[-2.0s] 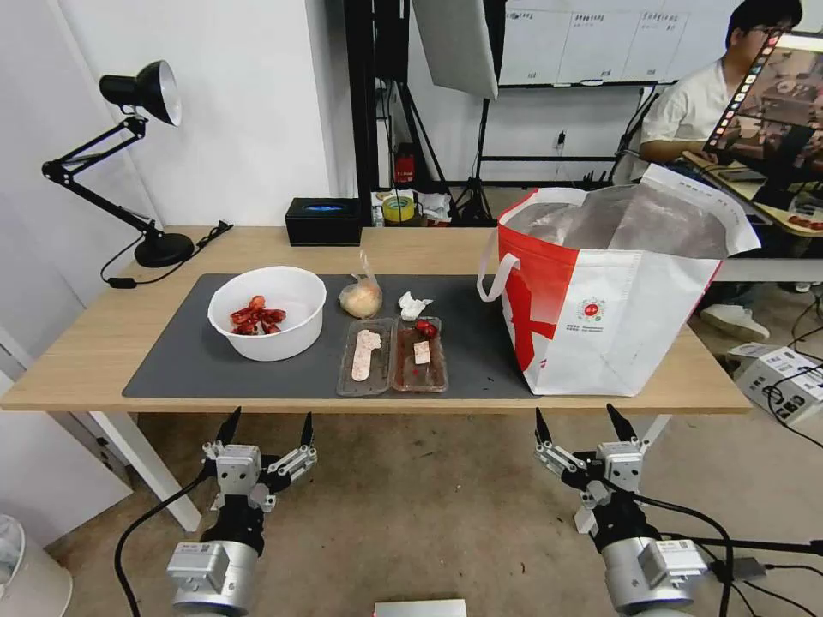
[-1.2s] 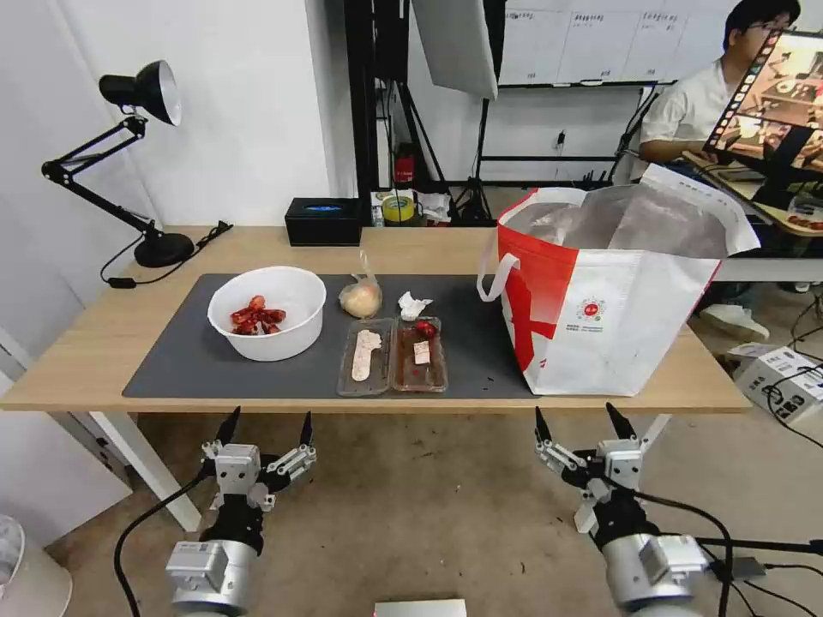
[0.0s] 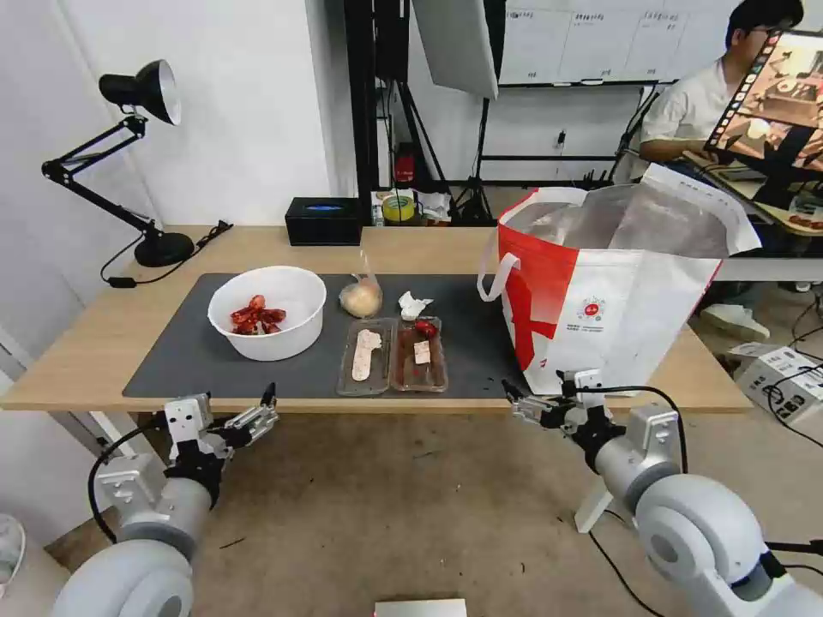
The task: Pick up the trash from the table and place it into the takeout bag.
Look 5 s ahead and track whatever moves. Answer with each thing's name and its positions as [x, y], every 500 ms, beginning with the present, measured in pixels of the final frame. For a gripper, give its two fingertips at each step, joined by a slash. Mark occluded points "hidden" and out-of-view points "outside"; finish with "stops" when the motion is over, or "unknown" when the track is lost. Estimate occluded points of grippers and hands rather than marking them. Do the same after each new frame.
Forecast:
robot's left gripper: [209, 396]/[272, 385] [301, 406]/[332, 367] [321, 407]/[333, 359] [335, 407]/[348, 361] [363, 407]/[377, 362] [381, 402]/[397, 358] [386, 398]/[402, 355] [383, 398]/[400, 355] [384, 401]/[399, 358] [381, 395]/[396, 352] [380, 390]/[394, 348]
robot's right gripper: [560, 374]/[506, 384] [553, 369]/[498, 378] [552, 369]/[498, 377] [543, 367]/[489, 377] [541, 370]/[487, 381] [555, 367]/[500, 377] [561, 368]/[506, 377] [560, 370]/[504, 380] stops

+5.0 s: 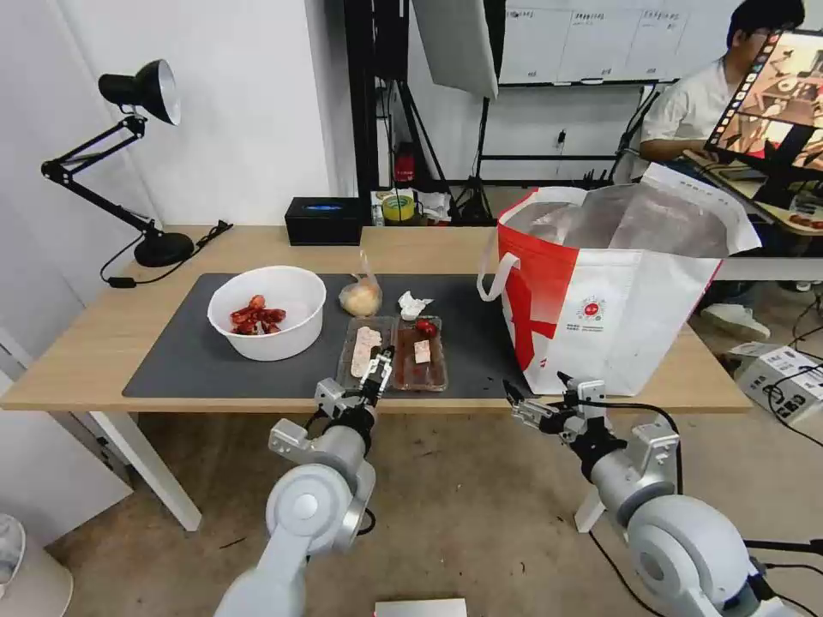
clear plastic clamshell food container: [392, 355] [399, 350] [406, 346] [411, 344] [414, 347] stops
robot's left gripper: [380, 390]/[394, 348] [370, 371]/[382, 328] [371, 350]/[381, 307] [404, 347]/[425, 310] [404, 323]/[447, 320] [422, 327]/[445, 355] [456, 354]/[460, 359] [450, 357]/[450, 357] [428, 359]/[428, 359] stops
robot's right gripper: [561, 376]/[506, 384] [558, 379]/[503, 386] [557, 380]/[503, 387] [566, 383]/[510, 390] [585, 387]/[526, 393] [542, 379]/[492, 382] [539, 362]/[494, 358] [532, 342]/[496, 329] [497, 339]/[466, 320] [477, 346]/[441, 326] [459, 351]/[422, 333]

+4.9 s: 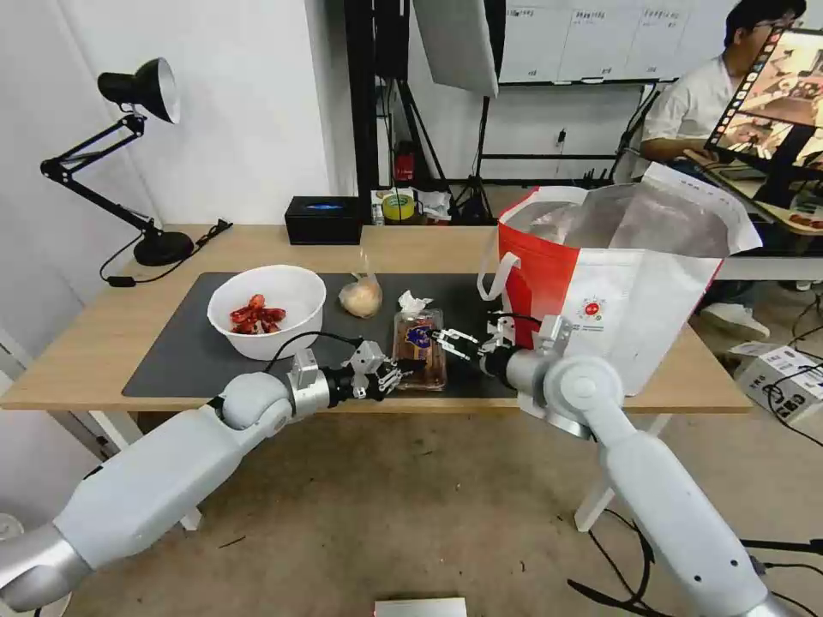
clear plastic clamshell food container: [419, 351] [419, 351] [419, 351] [419, 351] [414, 351] [405, 352] [401, 353] [400, 353] [410, 295] [496, 210] [596, 162]
robot's left gripper: [425, 364]/[425, 364] [424, 364]/[424, 365] [426, 363]/[426, 364] [428, 363]/[429, 364] [431, 362]/[431, 363] [429, 361]/[429, 362] [414, 362]/[414, 362] [377, 353]/[377, 353] [321, 364]/[325, 368] [305, 371]/[329, 392] [301, 375]/[339, 407]
robot's right gripper: [463, 352]/[426, 334] [447, 346]/[409, 329] [438, 350]/[400, 332] [431, 353]/[392, 335] [430, 355]/[391, 337] [421, 353]/[400, 342] [413, 350]/[413, 350] [412, 350]/[412, 349] [411, 312]/[410, 312] [507, 182]/[507, 182] [628, 152]/[628, 152]

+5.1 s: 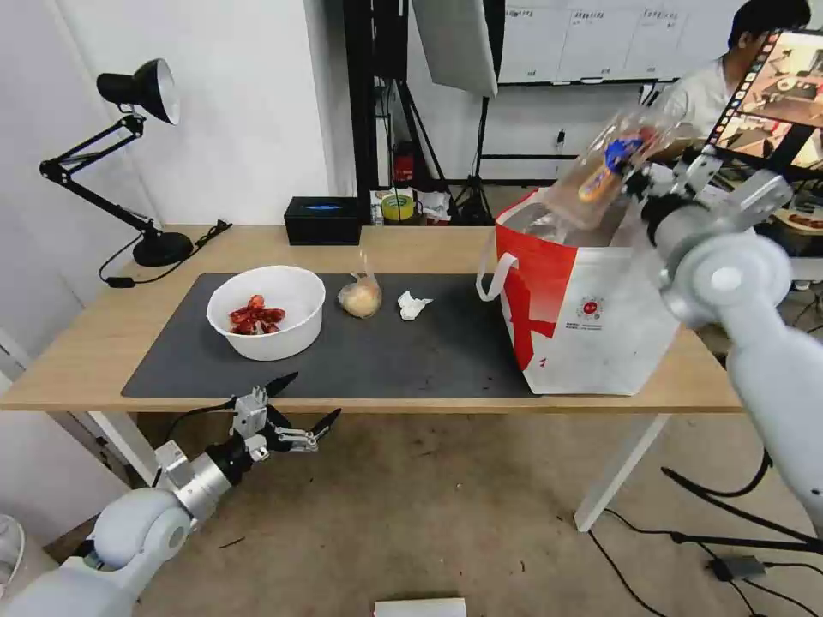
clear plastic clamshell food container: [606, 168] [584, 211] hidden hidden hidden hidden hidden hidden hidden hidden hidden
robot's left gripper: [301, 375]/[340, 407] [304, 376]/[343, 408] [303, 372]/[341, 404] [286, 365]/[326, 395] [253, 368]/[298, 395] [223, 383]/[273, 403] [205, 402]/[256, 419] [208, 408]/[260, 424] [208, 405]/[260, 422] [208, 401]/[260, 418] [198, 399]/[251, 416]
robot's right gripper: [622, 166]/[622, 166] [595, 206]/[595, 206] [597, 241]/[578, 221] [590, 185]/[537, 179] [576, 228]/[516, 248] [584, 318]/[524, 331] [585, 387]/[528, 393] [570, 401]/[514, 407] [539, 380]/[486, 391] [489, 354]/[441, 375] [443, 324]/[395, 343]

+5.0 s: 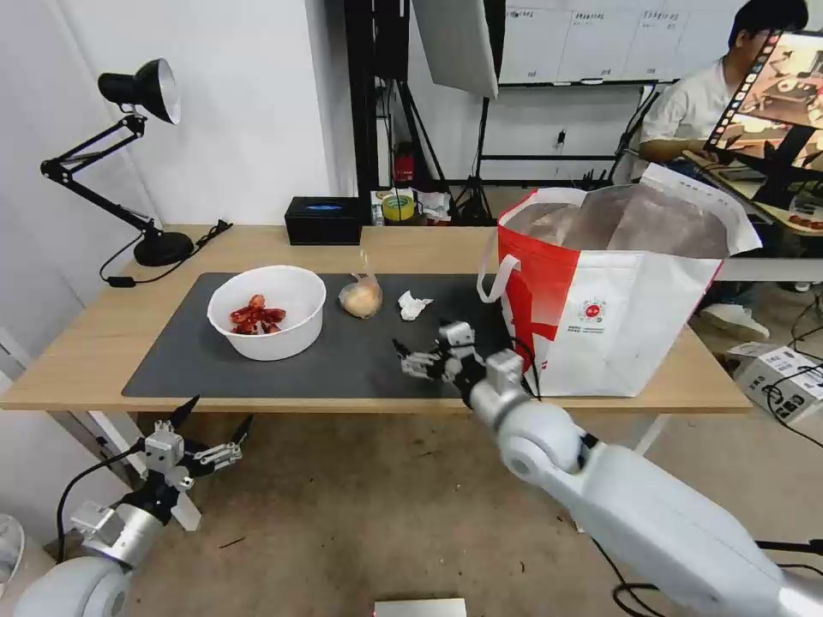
crumpled white tissue: [413, 306] [413, 306] [413, 306] [413, 306] [413, 306] [413, 306] hidden [417, 290] [449, 238] [556, 179] [592, 179]
robot's left gripper: [198, 399]/[251, 416] [204, 397]/[257, 414] [210, 400]/[262, 416] [217, 401]/[269, 419] [215, 398]/[266, 416] [215, 397]/[266, 415] [216, 398]/[267, 416] [218, 397]/[270, 415] [221, 398]/[272, 416] [232, 395]/[283, 415] [233, 395]/[285, 413]
robot's right gripper: [443, 324]/[395, 343] [435, 303]/[388, 314] [442, 292]/[396, 300] [432, 299]/[388, 306] [431, 300]/[388, 305] [429, 308]/[392, 311] [424, 310]/[411, 311] [413, 291]/[412, 291] [427, 244]/[427, 244] [571, 169]/[571, 169] [598, 182]/[580, 181]

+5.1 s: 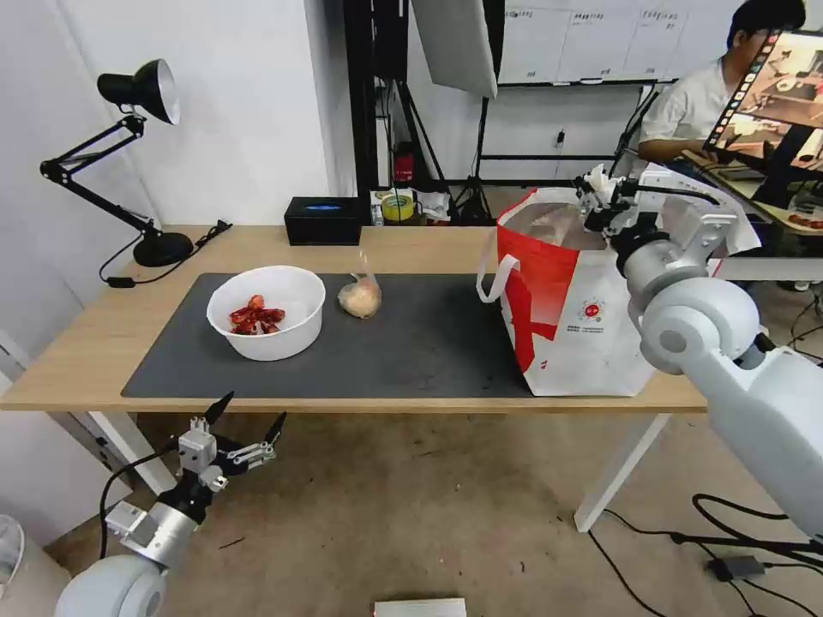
robot's left gripper: [233, 395]/[285, 414] [232, 392]/[285, 411] [229, 387]/[282, 406] [229, 393]/[282, 411] [230, 398]/[283, 416] [225, 396]/[278, 413] [218, 394]/[272, 411] [217, 396]/[271, 413] [212, 398]/[265, 415] stops
robot's right gripper: [603, 183]/[579, 182] [622, 193]/[565, 191] [542, 202]/[487, 214] [526, 312]/[473, 336] [550, 401]/[498, 415] [521, 361]/[472, 376] [457, 289]/[411, 305] [412, 280]/[369, 293] [381, 271]/[340, 285] [381, 281]/[341, 297] [381, 296]/[351, 307]

